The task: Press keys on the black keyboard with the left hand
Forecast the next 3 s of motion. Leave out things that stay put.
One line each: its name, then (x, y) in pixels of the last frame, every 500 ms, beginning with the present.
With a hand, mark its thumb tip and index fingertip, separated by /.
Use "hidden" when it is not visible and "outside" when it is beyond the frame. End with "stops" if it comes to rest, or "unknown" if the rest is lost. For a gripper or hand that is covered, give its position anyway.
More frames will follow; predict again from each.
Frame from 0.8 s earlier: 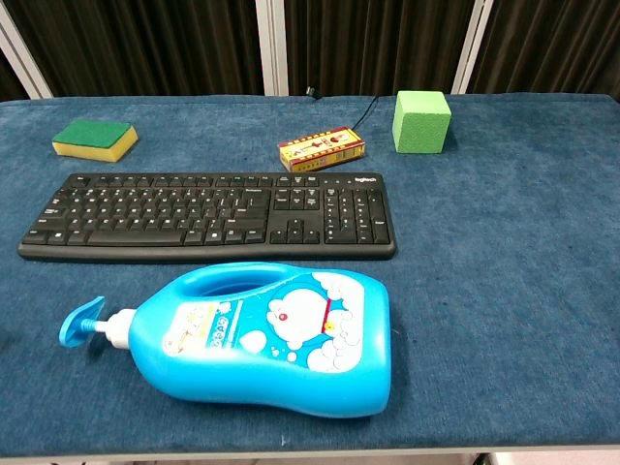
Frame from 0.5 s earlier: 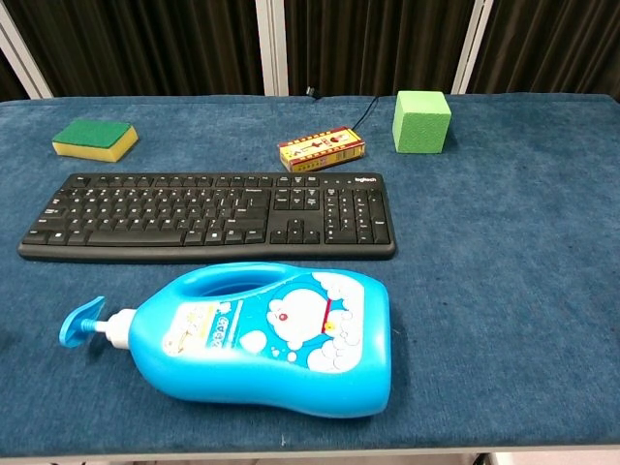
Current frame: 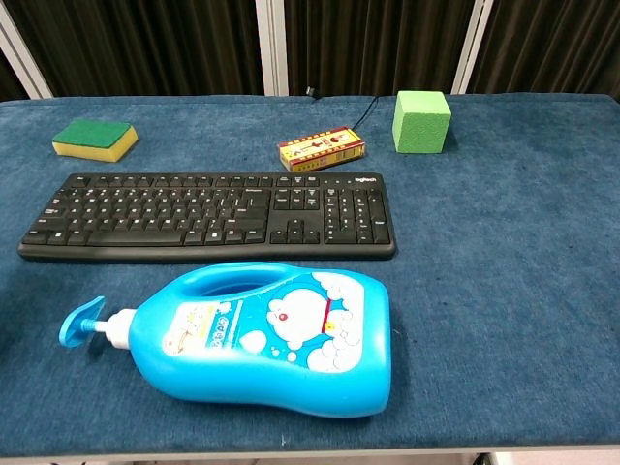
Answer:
left robot hand: outside (114, 171)/(152, 155) (156, 203)/(188, 191) (154, 190)/(187, 177) (91, 136)/(122, 120) (0, 66)/(25, 46) outside

